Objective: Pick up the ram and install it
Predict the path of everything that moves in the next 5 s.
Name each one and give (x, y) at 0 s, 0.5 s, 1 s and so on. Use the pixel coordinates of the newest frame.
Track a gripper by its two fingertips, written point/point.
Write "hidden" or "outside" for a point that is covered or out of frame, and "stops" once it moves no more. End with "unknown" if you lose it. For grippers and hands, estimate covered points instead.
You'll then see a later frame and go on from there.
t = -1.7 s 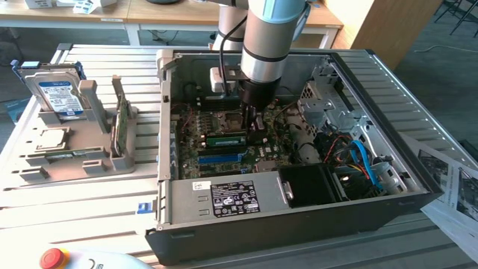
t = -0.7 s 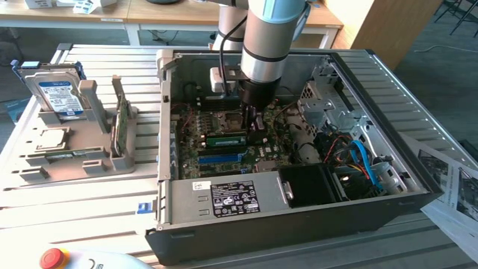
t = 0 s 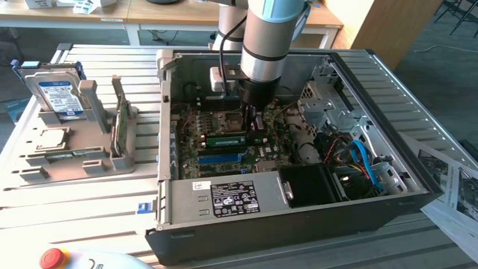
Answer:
gripper: (245, 131)/(248, 143) (245, 131)/(248, 143) (245, 131)/(247, 143) (245, 131)/(247, 143) (245, 129)/(248, 141) (246, 125)/(249, 137) (247, 120)/(250, 133) (248, 116)/(251, 128) (248, 112)/(252, 124) (249, 108)/(253, 120) (250, 103)/(254, 115)

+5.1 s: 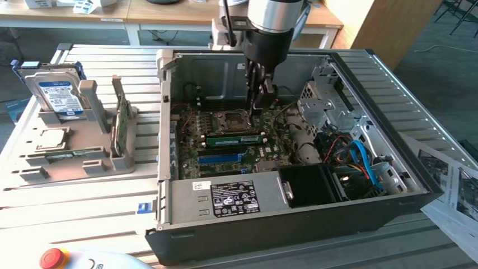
gripper: (250, 102)/(254, 115) (251, 98)/(255, 110) (252, 94)/(256, 106) (252, 92)/(256, 105) (252, 92)/(256, 105) (252, 92)/(256, 105) (253, 94)/(256, 104) (253, 97)/(255, 101) stops

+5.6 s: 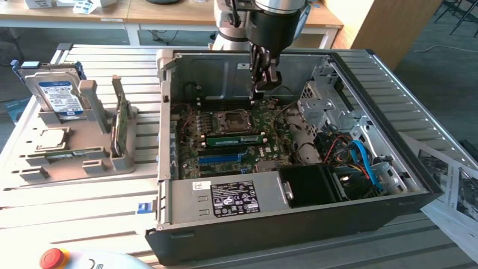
gripper: (255, 99)/(255, 99) (260, 99)/(260, 99) (264, 99)/(264, 100) (269, 100)/(269, 100) (272, 100)/(272, 100) (275, 100)/(275, 100) (277, 100)/(277, 100) (278, 100)/(278, 100) (278, 101)/(278, 101) (277, 102)/(277, 103) (277, 105)/(277, 105)

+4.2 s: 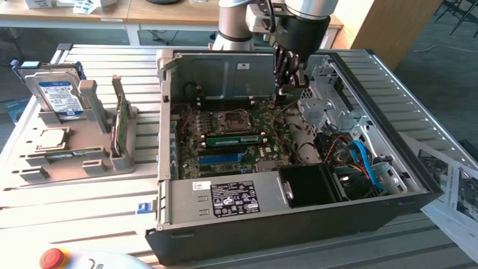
gripper: (278, 101)/(278, 101) (277, 103)/(277, 103) (277, 106)/(277, 106) (276, 108)/(276, 108) (275, 109)/(275, 109) (275, 111)/(275, 111) (274, 113)/(274, 113) (274, 114)/(274, 115) (273, 116)/(274, 116) stops

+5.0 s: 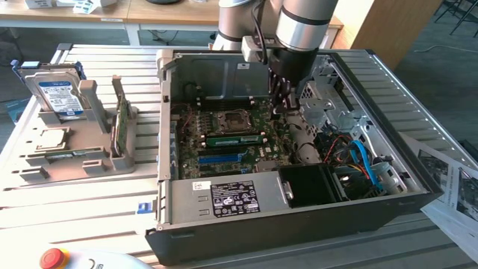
gripper: (273, 119)/(273, 119) (271, 124)/(271, 124) (271, 126)/(271, 126) (270, 128)/(270, 128) (270, 130)/(270, 130) (269, 132)/(269, 132) stops

